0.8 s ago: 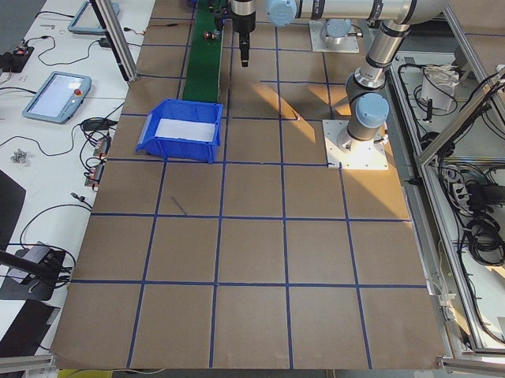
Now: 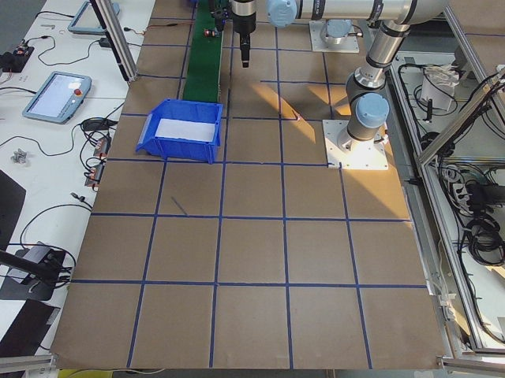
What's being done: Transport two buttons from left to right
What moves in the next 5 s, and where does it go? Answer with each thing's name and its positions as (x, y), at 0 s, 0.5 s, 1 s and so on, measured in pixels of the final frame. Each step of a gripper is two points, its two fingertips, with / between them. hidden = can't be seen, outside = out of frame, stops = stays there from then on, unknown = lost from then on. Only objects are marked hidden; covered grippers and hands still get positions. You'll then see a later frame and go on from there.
robot's right gripper: (213, 18)/(213, 9) (213, 20)/(214, 10) (212, 19)/(213, 9) (212, 26)/(213, 16) (213, 33)/(213, 23) (215, 30)/(215, 26) (214, 9)/(213, 5) outside outside outside outside

